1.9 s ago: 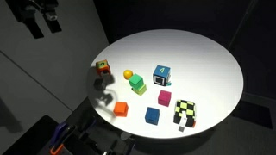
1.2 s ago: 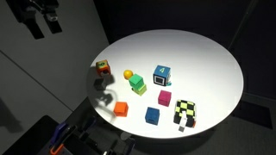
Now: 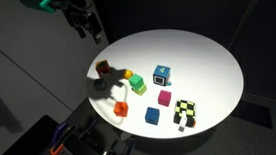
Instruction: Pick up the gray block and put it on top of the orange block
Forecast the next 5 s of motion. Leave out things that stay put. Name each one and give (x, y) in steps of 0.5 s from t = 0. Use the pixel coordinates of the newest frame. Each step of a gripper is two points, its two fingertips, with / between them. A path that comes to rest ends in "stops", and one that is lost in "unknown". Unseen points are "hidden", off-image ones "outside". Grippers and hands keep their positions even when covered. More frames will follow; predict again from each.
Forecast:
gripper: (99, 44)/(85, 39) (101, 46)/(84, 43) (102, 47)/(85, 44) (103, 49)/(86, 46) (105, 54)/(88, 53) (101, 64)/(85, 63) (100, 68)/(85, 68) (101, 73)/(86, 74) (102, 77)/(88, 77) (102, 79)/(88, 78) (102, 80)/(88, 80)

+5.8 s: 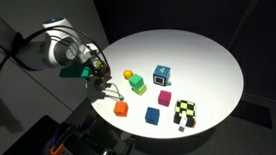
gray block: (100, 84) (100, 84) (100, 84) (100, 84) (100, 82) (103, 78) (107, 75) (109, 78) (112, 82) (114, 89) (118, 94)
gripper: (103, 81)/(89, 80) (104, 82)/(91, 81) (105, 84)/(93, 84) (104, 85)/(96, 85) (106, 82)/(98, 82) (109, 78)/(101, 77) (111, 75)/(103, 74) (115, 75)/(107, 75) (116, 82)/(107, 81) (120, 90)/(110, 89) (124, 94)/(114, 93)

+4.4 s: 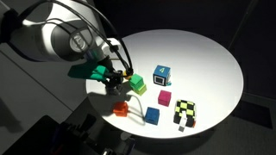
gray block: (113, 88) (118, 94) (119, 98) (119, 100) (118, 101) (117, 103) stops
gripper: (119, 89)/(109, 87) (124, 94)/(114, 92) (123, 97)/(113, 96) (123, 103)/(113, 100) (121, 104)/(112, 102) (121, 106)/(111, 103) (122, 106)/(108, 103) (123, 104)/(106, 100) (121, 95)/(105, 92) (119, 78)/(104, 76) (116, 65)/(101, 63)

